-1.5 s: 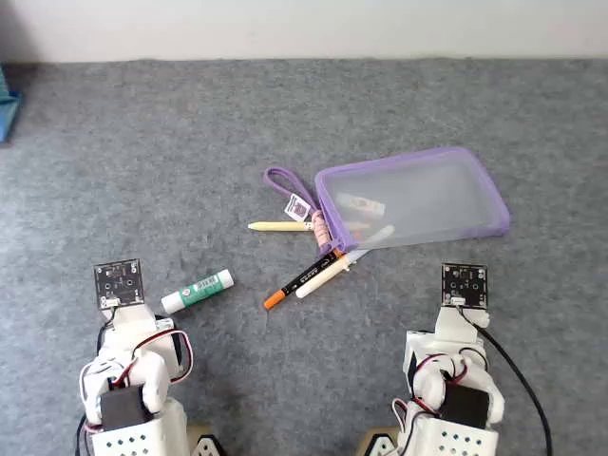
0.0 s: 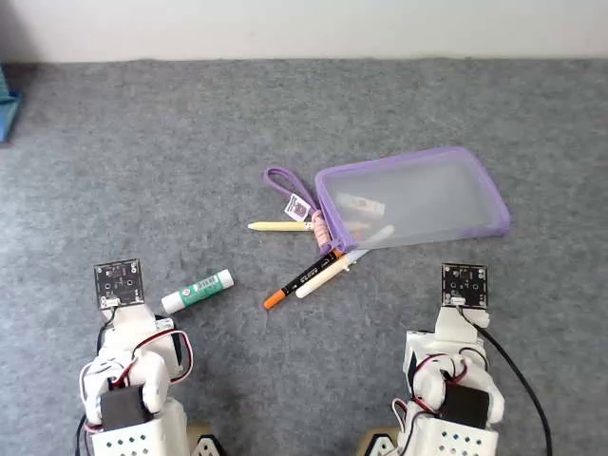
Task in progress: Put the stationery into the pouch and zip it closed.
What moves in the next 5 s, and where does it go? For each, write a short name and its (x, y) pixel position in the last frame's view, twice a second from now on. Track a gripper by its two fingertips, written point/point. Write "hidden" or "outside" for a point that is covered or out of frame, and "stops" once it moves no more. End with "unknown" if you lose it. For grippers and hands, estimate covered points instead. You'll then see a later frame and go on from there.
purple mesh zipper pouch: (411, 198) (411, 198) (411, 198) (411, 198) (411, 198) (423, 195) (469, 185) (470, 187) (476, 182) stops
cream and pale blue pen: (345, 261) (345, 261) (345, 261) (345, 261) (345, 261) (345, 261) (345, 261) (345, 261) (345, 261) (351, 267) (356, 276)
right gripper: (448, 328)/(437, 328) (445, 315)/(433, 316) (441, 303)/(428, 304) (437, 291)/(424, 293) (364, 229)/(340, 235) (359, 220)/(331, 231) (426, 226)/(396, 232) (407, 226)/(372, 225) (397, 226)/(366, 215) (414, 245)/(387, 237) (448, 253)/(423, 253)

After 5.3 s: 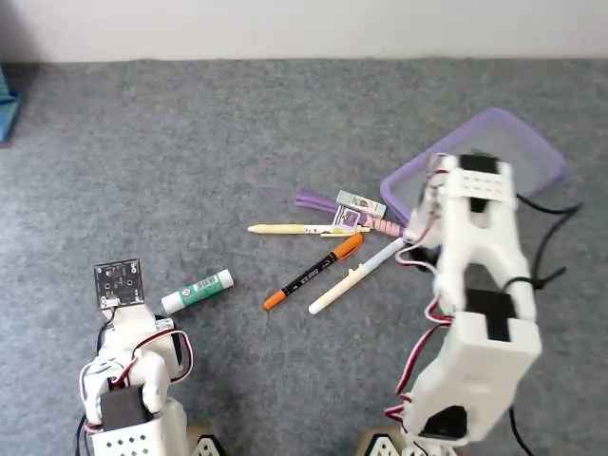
purple mesh zipper pouch: (475, 179) (477, 150) (477, 150) (477, 150) (476, 150) (473, 145) (465, 122) (465, 122) (494, 105) (441, 152) (422, 192)
right gripper: (448, 255)/(421, 256) (499, 237)/(472, 228) (472, 220)/(440, 207) (462, 228)/(432, 212) (452, 230)/(431, 217) (451, 208)/(442, 203) (473, 141)/(464, 136) (508, 81)/(497, 76) (564, 17)/(538, 9) (515, 73)/(497, 69) (486, 146)/(470, 146)

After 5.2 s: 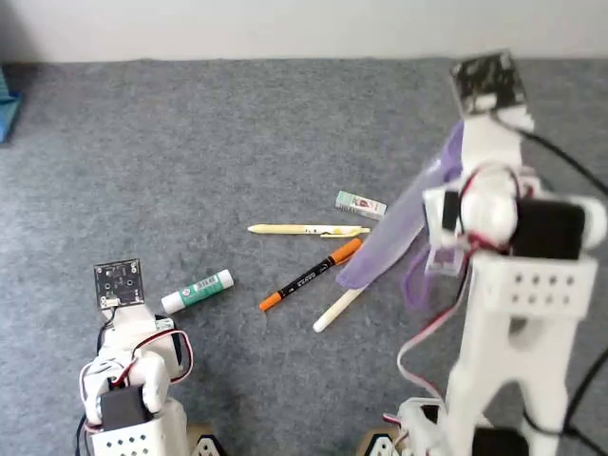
purple mesh zipper pouch: (423, 206) (437, 235) (439, 246) (441, 255) (442, 257) (431, 257) (403, 257) (397, 245) (409, 245) (400, 247) (385, 249)
cream and pale blue pen: (357, 289) (351, 285) (344, 277) (338, 271) (338, 271) (338, 272) (340, 276) (339, 271) (340, 273) (341, 275) (342, 277)
orange and black marker: (312, 275) (312, 275) (311, 274) (311, 274) (311, 274) (311, 274) (311, 274) (311, 272) (307, 269) (304, 265) (302, 261)
left gripper: (145, 321)/(157, 321) (145, 321)/(157, 321) (158, 299)/(193, 300) (189, 280)/(246, 289) (282, 269)/(347, 314) (321, 266)/(365, 316) (325, 260)/(368, 307) (333, 248)/(357, 275) (326, 237)/(336, 243) (291, 242)/(316, 249) (251, 251)/(297, 264)
right gripper: (480, 180)/(464, 180) (475, 242)/(457, 243) (463, 279)/(444, 281) (454, 309)/(433, 311) (451, 310)/(431, 312) (433, 307)/(413, 315) (402, 296)/(380, 312) (396, 293)/(373, 312) (408, 288)/(389, 301) (379, 289)/(360, 300) (339, 291)/(320, 301)

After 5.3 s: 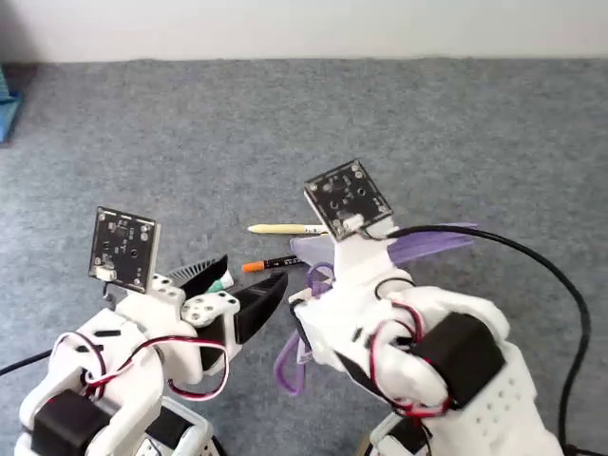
purple mesh zipper pouch: (376, 250) (380, 263) (380, 263) (380, 263) (375, 262) (360, 242) (347, 226) (346, 227) (348, 241) (353, 247) (349, 240)
orange and black marker: (300, 259) (300, 259) (300, 259) (300, 259) (299, 251) (297, 230) (295, 214) (295, 213) (295, 207) (296, 216) (303, 205)
yellow click pen: (309, 229) (309, 229) (309, 229) (309, 229) (309, 229) (307, 215) (305, 203) (305, 203) (305, 199) stops
small eraser in printed sleeve: hidden (361, 204) (361, 204) (361, 204) (361, 204) (362, 196) (362, 189) stops
left gripper: (226, 256)/(286, 274) (240, 263)/(300, 282) (278, 241)/(329, 276) (304, 266)/(351, 300) (298, 256)/(344, 285) (295, 254)/(321, 269) (292, 252)/(303, 256) (292, 255)/(303, 258) (285, 268)/(295, 272) (278, 280)/(336, 304) (257, 278)/(305, 291)
right gripper: (315, 293)/(295, 302) (336, 323)/(315, 333) (336, 323)/(315, 333) (336, 324)/(316, 334) (336, 324)/(315, 334) (353, 310)/(332, 321) (370, 296)/(349, 308) (395, 282)/(372, 295) (443, 271)/(419, 279) (440, 267)/(414, 276) (436, 266)/(410, 275)

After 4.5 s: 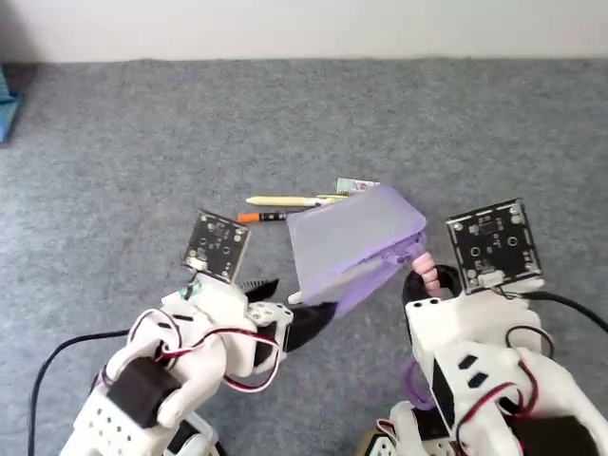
purple mesh zipper pouch: (353, 247) (349, 240) (341, 242) (298, 250) (232, 262) (188, 267) (179, 261) (169, 255) stops
orange and black marker: (296, 216) (303, 205) stops
left gripper: (278, 280)/(336, 304) (257, 278)/(305, 291) (264, 255)/(285, 265) (228, 255)/(239, 262) (164, 273)/(176, 275) (123, 284)/(135, 283) (118, 285)/(129, 285) (112, 286)/(122, 287) stops
right gripper: (440, 267)/(414, 276) (436, 266)/(410, 275) (436, 266)/(410, 275) (398, 260)/(375, 270) (336, 251)/(315, 263) (314, 248)/(293, 261) (352, 256)/(328, 267) (391, 263)/(363, 274) (404, 259)/(377, 262) (395, 264)/(372, 255) (387, 255)/(370, 246)

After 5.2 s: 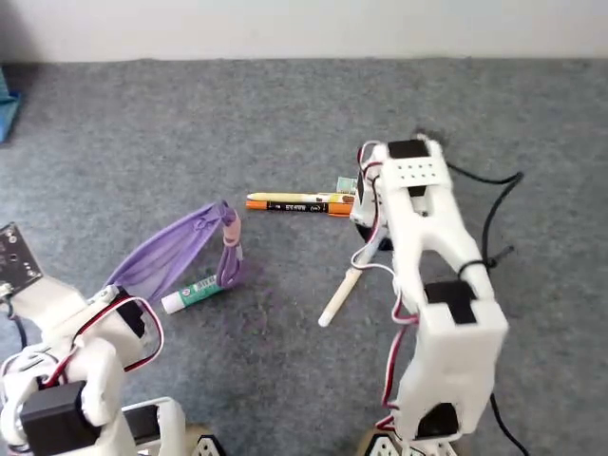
purple mesh zipper pouch: (165, 253) (162, 249) (160, 244) (160, 226) stops
cream and pale blue pen: (353, 275) (332, 249) (233, 171) (136, 180) (135, 198) hidden hidden hidden hidden hidden hidden
orange and black marker: (304, 206) (304, 206) hidden (304, 206) (304, 206) hidden (304, 206) (304, 206) (303, 204) (323, 211) (346, 215)
yellow click pen: (306, 198) (306, 198) hidden (306, 198) (306, 198) hidden (306, 198) (306, 198) (308, 197) (329, 203) (353, 204)
small eraser in printed sleeve: (362, 188) hidden hidden (362, 188) (362, 188) hidden hidden (362, 188) (359, 191) (369, 192) (382, 193)
left gripper: (110, 287)/(120, 288) (107, 278)/(117, 279) (107, 271)/(118, 272) (107, 258)/(118, 261) stops
right gripper: (385, 245)/(371, 239) (347, 195)/(333, 198) (253, 119)/(221, 127) (136, 133)/(107, 148) (136, 154)/(109, 168) (255, 147)/(227, 155) (348, 190)/(329, 214) (300, 189)/(299, 217) (304, 192)/(300, 217) (333, 200)/(324, 222) (358, 203)/(348, 223)

